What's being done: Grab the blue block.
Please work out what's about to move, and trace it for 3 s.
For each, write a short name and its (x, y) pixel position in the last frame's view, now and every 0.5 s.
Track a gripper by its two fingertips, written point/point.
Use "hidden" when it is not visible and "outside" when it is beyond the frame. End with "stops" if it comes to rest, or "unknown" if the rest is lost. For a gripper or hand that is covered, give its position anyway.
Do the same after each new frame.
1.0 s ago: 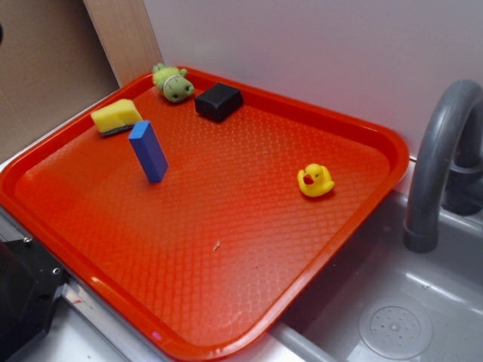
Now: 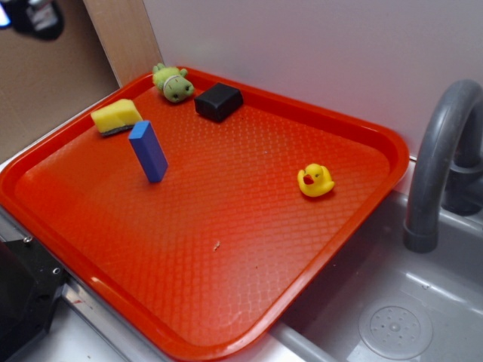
blue block: (149, 152) (149, 152) (149, 152) (149, 152) (149, 149) (149, 144) (149, 139)
robot's right gripper: (12, 25)/(49, 34) (63, 39)/(123, 33) (104, 91)/(163, 87) (130, 127)/(183, 131) (118, 151)/(171, 159) (125, 153)/(155, 158) (134, 140)/(161, 146)

